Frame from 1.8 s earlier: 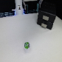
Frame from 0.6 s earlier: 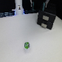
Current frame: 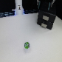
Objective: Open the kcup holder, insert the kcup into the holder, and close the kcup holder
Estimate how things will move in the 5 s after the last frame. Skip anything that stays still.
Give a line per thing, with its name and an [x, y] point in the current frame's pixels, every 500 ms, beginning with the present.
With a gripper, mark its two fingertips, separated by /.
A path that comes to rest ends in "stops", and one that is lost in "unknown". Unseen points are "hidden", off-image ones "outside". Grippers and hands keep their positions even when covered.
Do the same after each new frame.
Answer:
black k-cup holder drawer with beige handle: [47, 14] [47, 14] [47, 14] [47, 14] [47, 14] [47, 14] [47, 14] [47, 14] [47, 16] [46, 18] [46, 21]
robot gripper with teal finger pads: [39, 9]/[49, 10] [42, 10]/[51, 12] [43, 13]/[51, 16] [43, 17]/[50, 19] [42, 18]/[49, 21] [43, 19]/[49, 21] [43, 19]/[49, 21] [43, 19]/[49, 21] [42, 21]/[48, 23] [41, 24]/[47, 26] [40, 27]/[47, 29]

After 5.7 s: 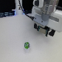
white k-cup with green lid: [27, 47] [27, 47] [27, 47] [27, 47] [27, 47] [27, 47] [28, 46] [34, 36] [40, 26] [44, 19] [46, 15]
robot gripper with teal finger pads: [38, 31]/[46, 34] [34, 33]/[41, 38] [30, 34]/[36, 42] [29, 38]/[33, 48] [27, 43]/[29, 52] [26, 44]/[28, 51] [27, 43]/[28, 49] [33, 32]/[36, 37] [38, 22]/[43, 27] [40, 16]/[46, 20] [43, 13]/[49, 16]

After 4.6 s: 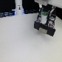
white k-cup with green lid: [44, 18] [47, 15] [48, 14] [46, 16] [46, 17] [46, 18] [45, 20] [45, 21] hidden hidden hidden
robot gripper with teal finger pads: [41, 15]/[47, 19] [44, 13]/[50, 16] [46, 12]/[52, 14] [44, 14]/[49, 15] [44, 15]/[50, 17] [44, 16]/[50, 18] [43, 17]/[51, 19] [43, 18]/[52, 19] [42, 21]/[52, 24] [40, 27]/[50, 31] [39, 29]/[50, 32]

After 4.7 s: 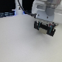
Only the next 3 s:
black k-cup holder drawer with beige handle: [45, 24] [46, 22] [46, 21] [46, 19] [47, 16] [47, 15] [47, 14]
robot gripper with teal finger pads: [39, 30]/[50, 33] [40, 28]/[50, 31] [41, 26]/[50, 28] [42, 24]/[50, 25] [43, 22]/[50, 23] [44, 20]/[51, 20] [46, 15]/[53, 15]

